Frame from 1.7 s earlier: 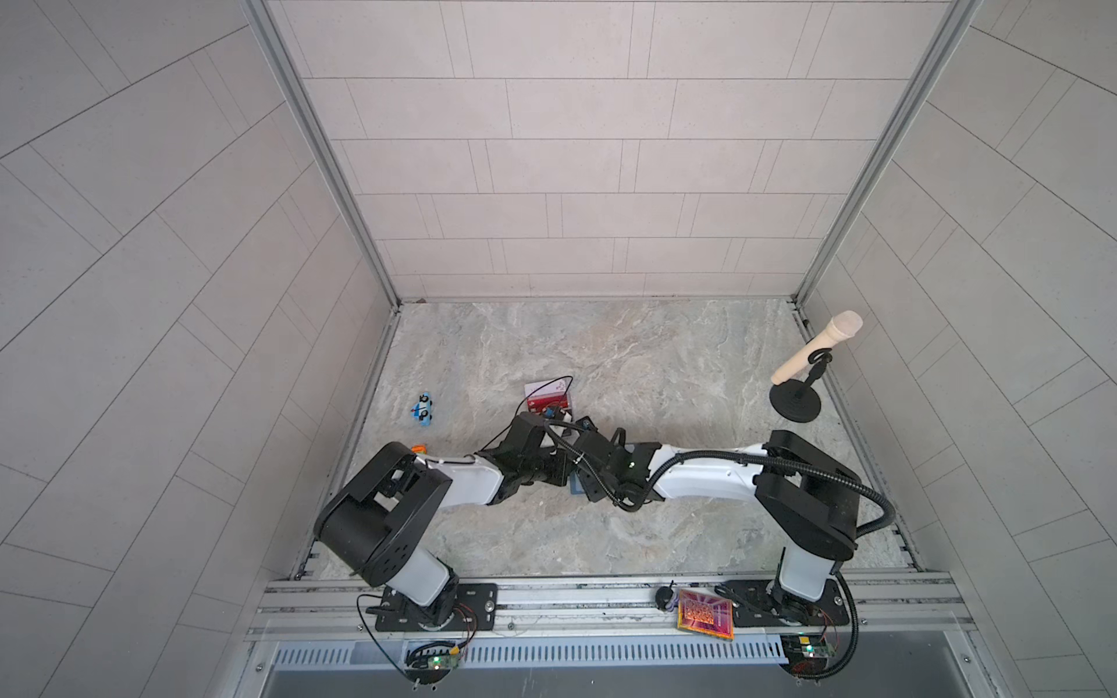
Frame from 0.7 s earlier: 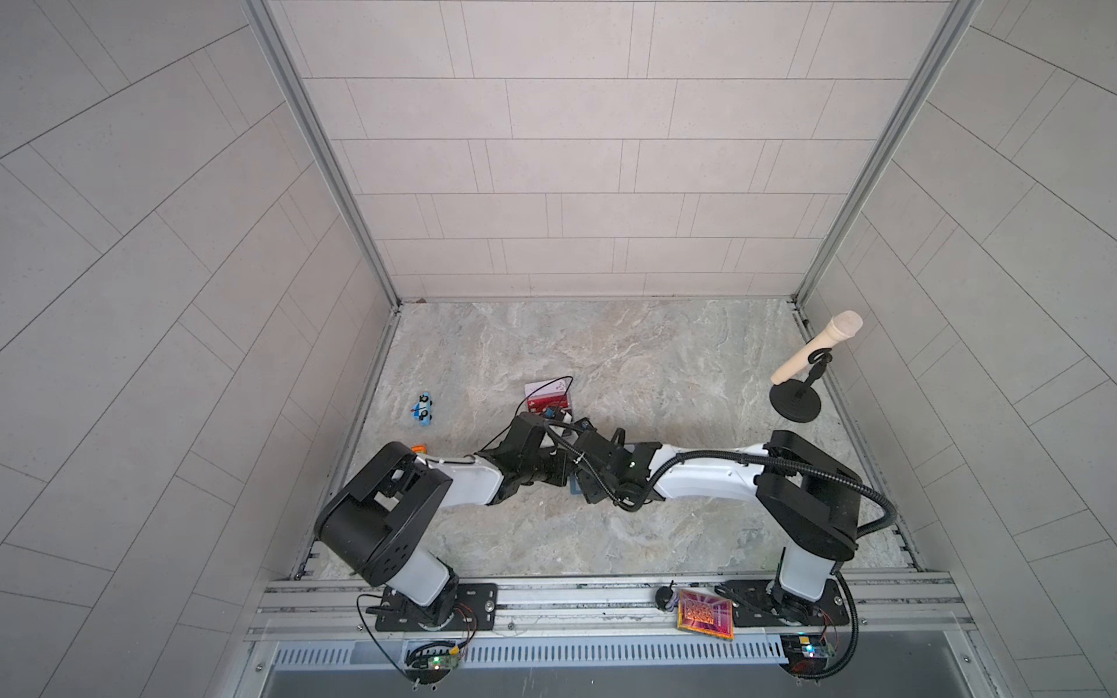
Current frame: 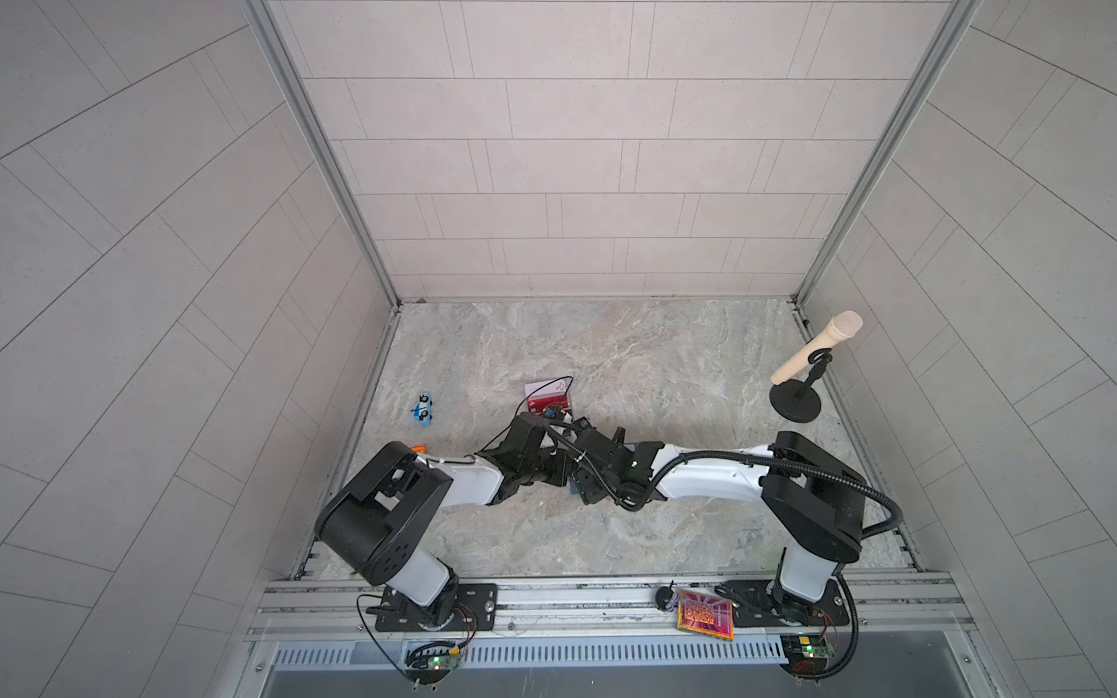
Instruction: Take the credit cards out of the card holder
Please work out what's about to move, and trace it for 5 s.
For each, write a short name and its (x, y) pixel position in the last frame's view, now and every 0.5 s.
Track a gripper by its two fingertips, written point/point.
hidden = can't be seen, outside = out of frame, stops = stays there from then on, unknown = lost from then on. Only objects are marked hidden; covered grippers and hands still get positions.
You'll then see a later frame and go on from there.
right gripper: (581, 480)/(581, 480) (582, 478)/(582, 478) (585, 476)/(585, 476) (593, 476)/(593, 476) (606, 474)/(606, 474) (618, 472)/(618, 472) (603, 469)/(603, 469) (592, 467)/(592, 467) stops

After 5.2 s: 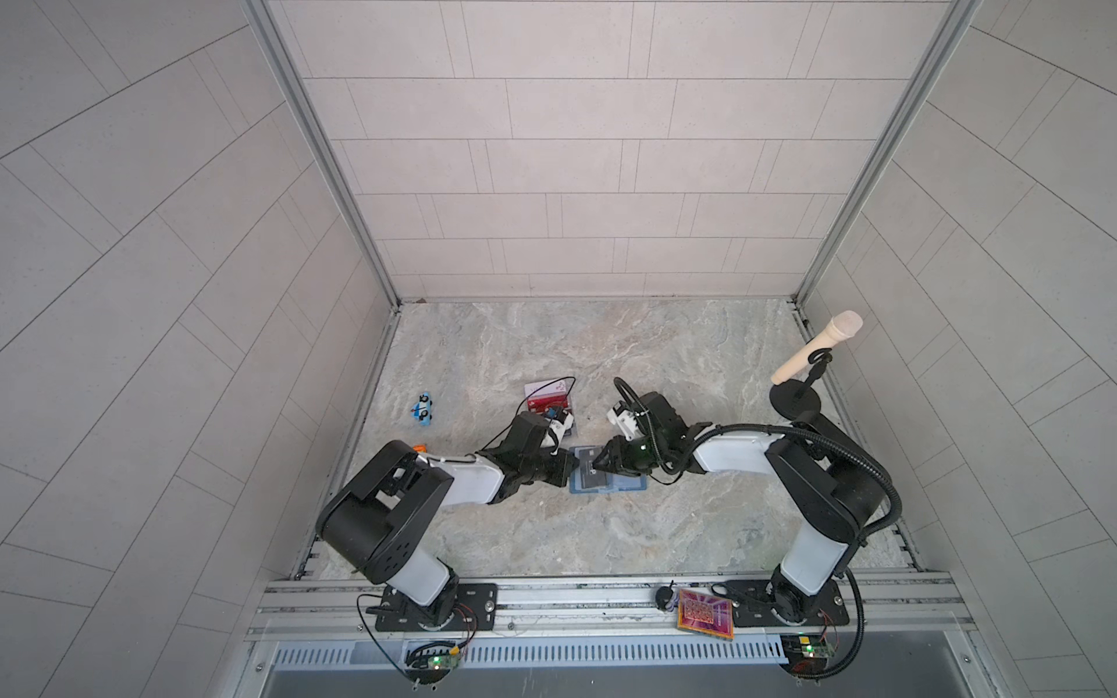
black VIP card: (593, 466) (595, 467) (595, 468) (596, 468) (598, 468) (597, 468) (594, 469) (596, 469) (601, 468) (609, 466) (617, 466)

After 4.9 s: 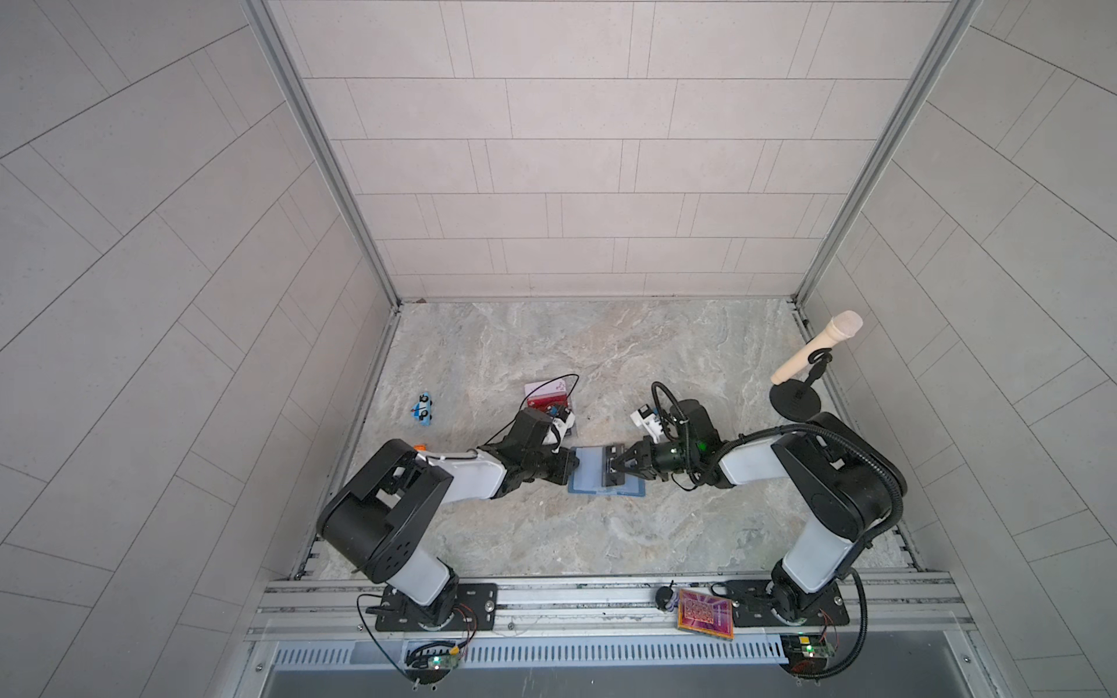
black VIP card: (614, 466) (627, 466) (625, 473) (623, 480) (621, 487) (614, 490) (607, 479) (603, 449) (603, 409) (611, 387) (607, 386)
left gripper: (579, 462)/(579, 462) (581, 464)/(581, 464) (588, 466)/(586, 469) (594, 468)/(592, 473) (600, 469)/(597, 478) (600, 472)/(598, 477) (595, 465)/(594, 467) (589, 441)/(589, 443) (585, 409)/(585, 410) (592, 391)/(592, 393) (590, 389)/(590, 391)
right gripper: (611, 462)/(611, 464) (625, 464)/(625, 466) (623, 471)/(623, 473) (621, 478)/(621, 480) (620, 485)/(620, 487) (611, 488)/(611, 490) (610, 472)/(610, 476) (613, 451)/(612, 457) (616, 429)/(615, 435) (623, 410)/(621, 415) (625, 403)/(623, 408)

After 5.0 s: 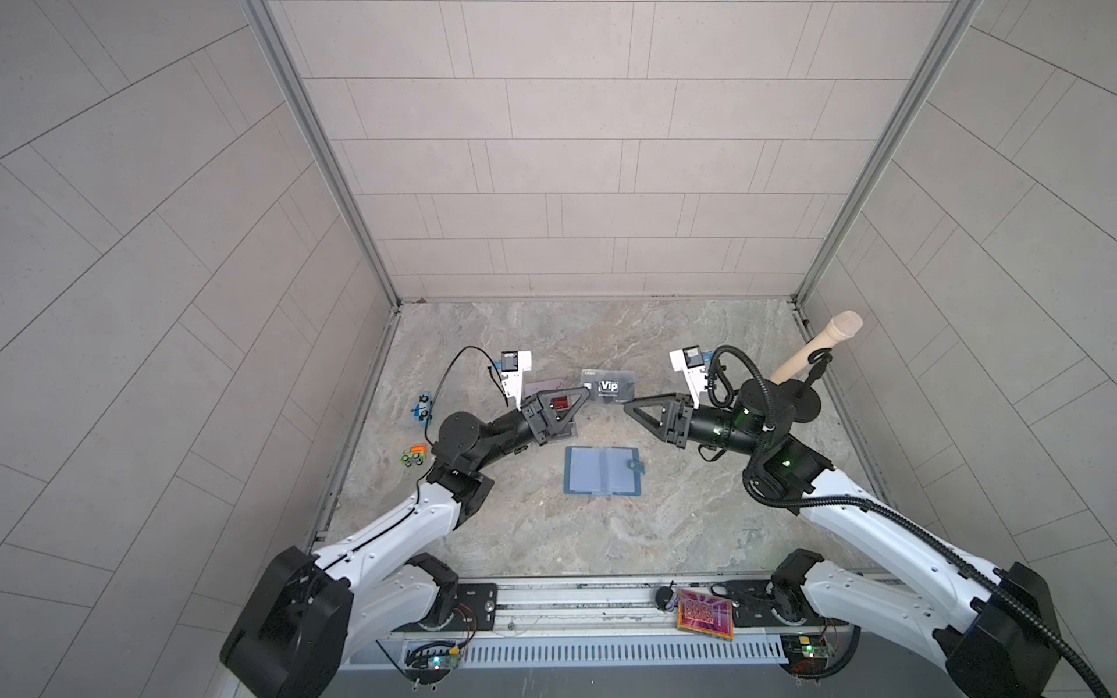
black VIP card: (607, 386) (607, 393) (605, 426) (602, 459) (598, 462) (594, 463) (586, 456) (570, 439) (555, 422) stops
left gripper: (590, 389)/(590, 391) (593, 396)/(593, 398) (592, 425)/(592, 427) (590, 454)/(590, 455) (592, 456)/(591, 460) (594, 455)/(593, 459) (586, 446)/(585, 450) (569, 432)/(568, 435) (551, 418)/(551, 420) stops
right gripper: (625, 403)/(623, 408) (625, 396)/(625, 400) (622, 423)/(622, 428) (620, 450)/(620, 455) (616, 455)/(616, 459) (611, 455)/(611, 461) (616, 449)/(617, 459) (632, 443)/(638, 458) (648, 436)/(659, 457) (658, 439)/(670, 462) (665, 436)/(676, 461)

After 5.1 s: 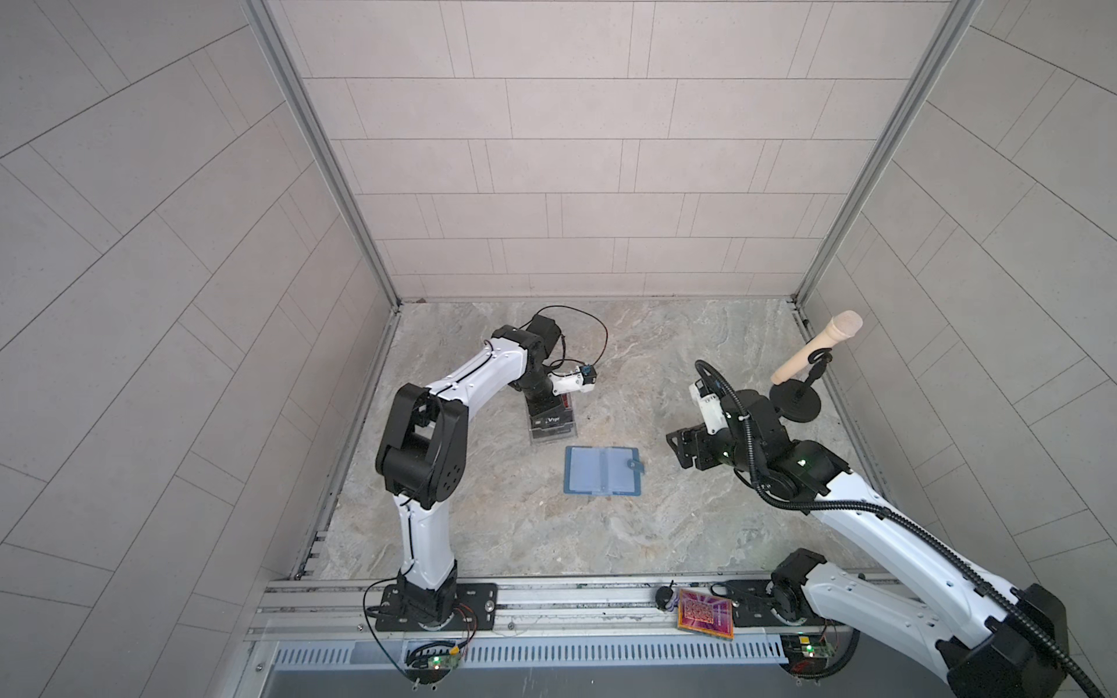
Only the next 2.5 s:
left gripper: (550, 415)/(550, 417) (552, 414)/(552, 421) (532, 398)/(529, 407) (489, 412)/(487, 433) (491, 402)/(490, 424) (494, 393)/(494, 415)
right gripper: (667, 435)/(677, 461) (672, 431)/(681, 457) (700, 410)/(702, 438) (735, 403)/(735, 428) (726, 400)/(726, 425) (717, 398)/(717, 422)

